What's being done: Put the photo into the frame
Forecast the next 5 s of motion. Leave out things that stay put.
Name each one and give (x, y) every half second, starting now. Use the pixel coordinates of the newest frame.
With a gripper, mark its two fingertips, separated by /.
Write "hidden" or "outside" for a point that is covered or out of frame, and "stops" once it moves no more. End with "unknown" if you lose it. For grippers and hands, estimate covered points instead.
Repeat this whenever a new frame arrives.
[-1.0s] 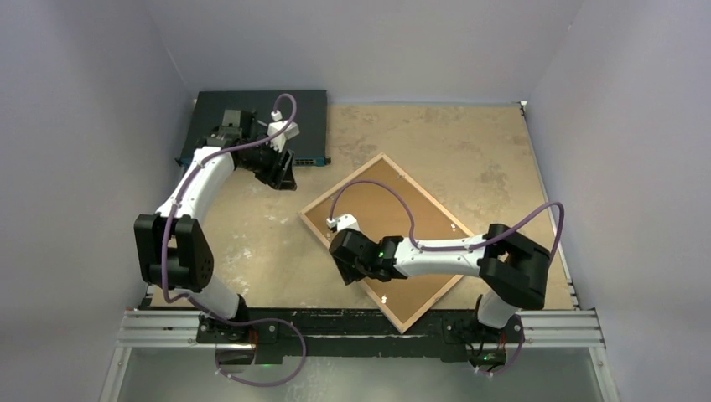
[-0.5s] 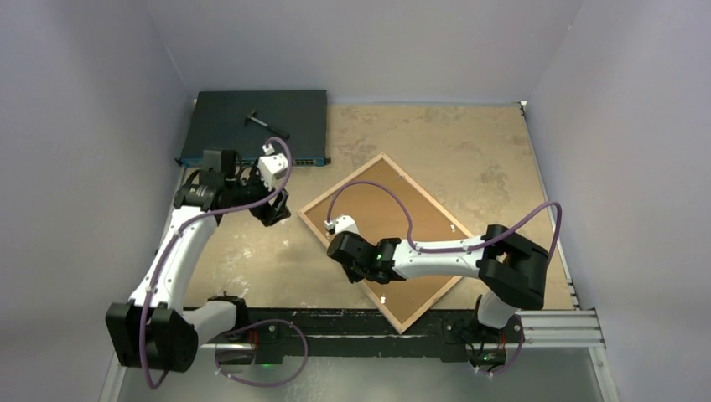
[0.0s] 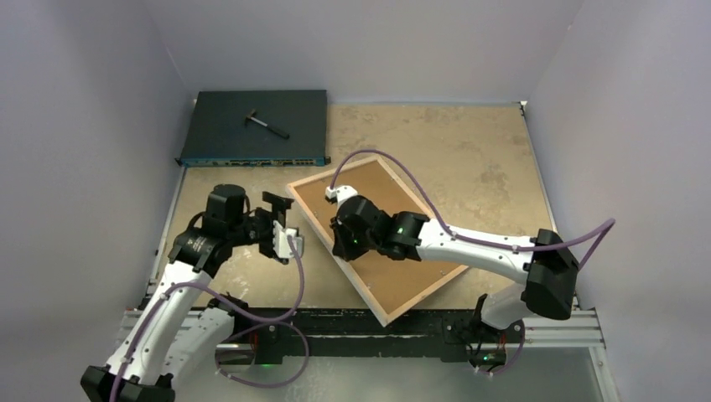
picture frame with photo: (380, 231) (376, 226) (373, 222) (370, 219) (365, 220) (363, 219) (362, 200) (380, 195) (398, 192) (397, 197) (391, 204)
robot's left gripper: (294, 201)/(293, 236) (321, 199)/(307, 223) (320, 208)/(318, 212) (318, 208)/(315, 214) (312, 211)/(310, 217) (310, 204)/(308, 212) (299, 142)/(311, 184) (303, 154)/(317, 193) (302, 157)/(318, 191) (283, 153)/(303, 182) (280, 158)/(299, 184)
robot's right gripper: (336, 250)/(337, 250) (332, 240)/(332, 240) (328, 232)/(344, 221) (345, 230)/(363, 203) (357, 254)/(369, 225) (356, 230)/(359, 222) (356, 189)/(361, 183) (406, 156)/(411, 155) (442, 179)/(450, 180) (440, 191)/(447, 194) (430, 227)/(436, 231)

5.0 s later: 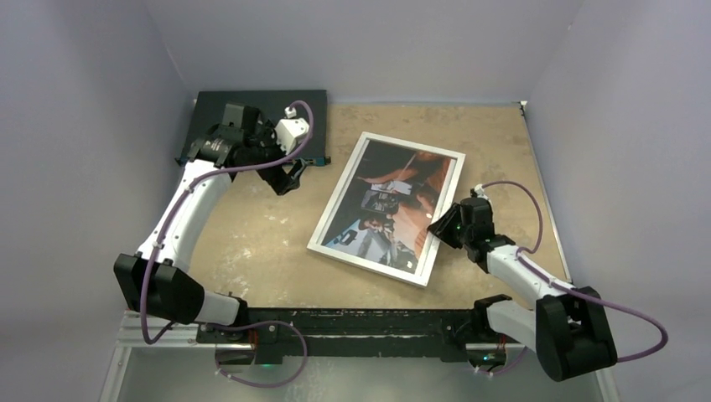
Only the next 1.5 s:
robot's left gripper: (280, 159)/(299, 185) (266, 176)/(288, 196) (247, 182)/(275, 188) (247, 192)/(276, 195)
robot's right gripper: (430, 228)/(436, 231) (423, 214)/(447, 229) (461, 170)/(488, 184) (468, 170)/(497, 182)

